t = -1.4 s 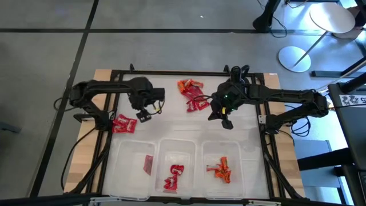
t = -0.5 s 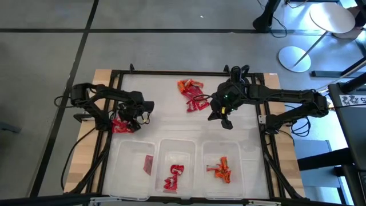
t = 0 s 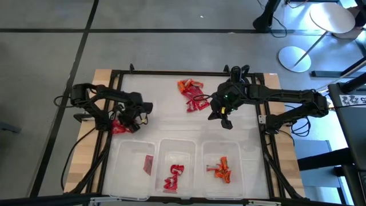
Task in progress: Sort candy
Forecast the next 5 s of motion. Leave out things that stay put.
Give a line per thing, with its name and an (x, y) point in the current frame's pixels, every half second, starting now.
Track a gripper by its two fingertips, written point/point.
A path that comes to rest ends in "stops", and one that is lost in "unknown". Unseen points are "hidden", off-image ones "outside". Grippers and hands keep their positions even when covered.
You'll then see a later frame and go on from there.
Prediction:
red candy packet: (118, 122) (137, 128) (155, 134) (173, 140) (174, 168) hidden hidden (174, 167) stops
robot's left gripper: (122, 125)/(124, 128) (132, 121)/(133, 122) (145, 121)/(146, 121) (172, 149)/(172, 150) (177, 170)/(177, 171) (176, 171)/(176, 172) (174, 166)/(175, 175) (162, 140)/(164, 150) (148, 111)/(151, 119) (133, 109)/(138, 116) (130, 123)/(136, 127)

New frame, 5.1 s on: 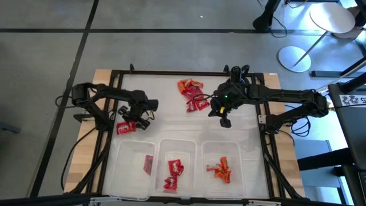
red candy packet: (174, 167) (174, 167) (174, 167) (174, 167) (174, 167) (174, 167) (174, 167) hidden hidden hidden (175, 158)
red candy packet: (123, 128) (132, 123) (142, 119) (151, 114) (162, 129) (174, 144) (182, 161) (183, 157) stops
robot's left gripper: (128, 124)/(135, 129) (128, 128)/(132, 130) (139, 124)/(139, 124) (152, 113)/(152, 113) (164, 118)/(164, 118) (174, 138)/(174, 138) (178, 158)/(178, 158) (175, 170)/(175, 170) (165, 138)/(166, 142) (156, 106)/(160, 114) (147, 95)/(153, 101)

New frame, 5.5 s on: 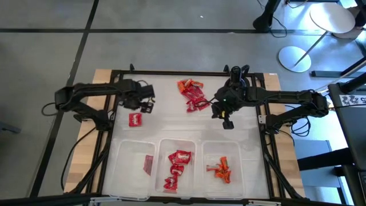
red candy packet: (135, 120) (135, 120) (136, 120) (138, 117) (140, 116) hidden (177, 155) hidden hidden (181, 183) (181, 183)
robot's left gripper: (134, 109)/(143, 111) (128, 118)/(139, 119) (133, 119)/(142, 120) (138, 120)/(139, 120) (152, 113)/(152, 113) (169, 123)/(169, 123) (177, 154)/(177, 154) (178, 168)/(178, 168) (176, 167)/(178, 174) (178, 158)/(180, 166) (172, 109)/(175, 114)
robot's right gripper: (213, 118)/(213, 118) (210, 117)/(210, 117) (210, 117)/(210, 117) (210, 117)/(210, 117) (210, 117)/(210, 117) (209, 116)/(209, 116) (208, 111)/(208, 111) (208, 111)/(208, 111) (208, 111)/(208, 111) (207, 113)/(207, 113) (205, 104)/(205, 104)

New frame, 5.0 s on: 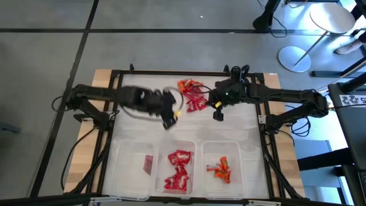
red candy packet: (192, 106) (192, 106) (192, 106) (192, 106) hidden (186, 122) (183, 153) (179, 162) (175, 159) (171, 158) (171, 158)
robot's left gripper: (172, 109)/(175, 114) (162, 98)/(164, 102) (156, 100)/(157, 104) (156, 100)/(157, 104) (156, 100)/(156, 104) (156, 100)/(157, 104) (154, 101)/(154, 106) (152, 103)/(152, 107) stops
robot's right gripper: (205, 104)/(205, 104) (198, 105)/(201, 97) (188, 105)/(195, 100) (188, 107)/(196, 103) (189, 109)/(190, 108) (187, 116)/(188, 114) (180, 158)/(180, 156) (180, 168)/(179, 166) (180, 170)/(177, 160) (191, 142)/(191, 136) (215, 128)/(215, 128)

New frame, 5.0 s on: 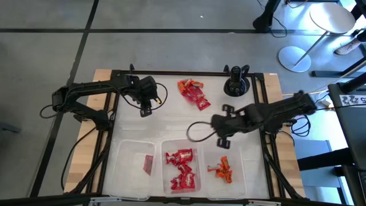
red candy packet: (179, 158) (179, 158) (178, 158) (172, 159) (169, 159) stops
red candy packet: (185, 155) (185, 155) (184, 155) (178, 155) (175, 156) stops
red candy packet: (188, 180) (188, 180) (186, 181) (180, 181) (176, 181) stops
red candy packet: (171, 158) (171, 158) (169, 158) (164, 158) (161, 158) stops
red candy packet: (202, 104) (202, 104) (202, 104) (202, 104) (202, 104) (202, 104) (202, 104) (202, 103) (201, 103) (199, 106) (181, 128)
clear plastic tray: (180, 167) (180, 167) (179, 167) (172, 167) (168, 167) stops
clear plastic tray: (224, 170) (224, 170) (222, 171) (214, 171) (210, 171) stops
robot's left gripper: (150, 103)/(151, 107) (150, 102)/(152, 106) (151, 102)/(153, 105) (150, 102)/(152, 106) (152, 101)/(153, 105) (153, 92)/(154, 96) stops
robot's right gripper: (215, 128)/(215, 128) (242, 131)/(242, 131) (251, 169)/(251, 169) (231, 175)/(231, 175) (237, 142)/(237, 142) (213, 108)/(214, 106) (207, 109)/(211, 103) (204, 106)/(209, 100) (204, 107)/(207, 103) (207, 107)/(207, 107) (184, 126)/(184, 126)

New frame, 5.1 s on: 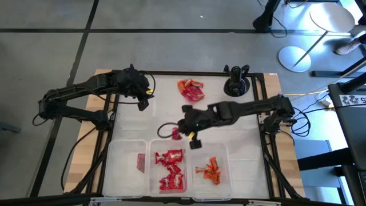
red candy packet: (177, 133) (170, 149) (164, 165) (162, 169) (162, 171) stops
robot's left gripper: (152, 92)/(154, 96) (151, 106)/(152, 109) (145, 134)/(145, 135) (144, 143)/(144, 143) (147, 145)/(147, 145) (148, 145)/(148, 145) (149, 132)/(149, 132) (148, 119)/(148, 119) (152, 114)/(152, 114) (153, 111)/(153, 111) (153, 111)/(153, 111)
robot's right gripper: (179, 131)/(179, 131) (172, 154)/(172, 154) (166, 168)/(166, 168) (164, 168)/(164, 168) (167, 172)/(167, 167) (166, 166)/(166, 161) (176, 125)/(178, 121) (196, 105)/(200, 99) (197, 108)/(196, 100) (193, 107)/(193, 100) (192, 100)/(192, 94)

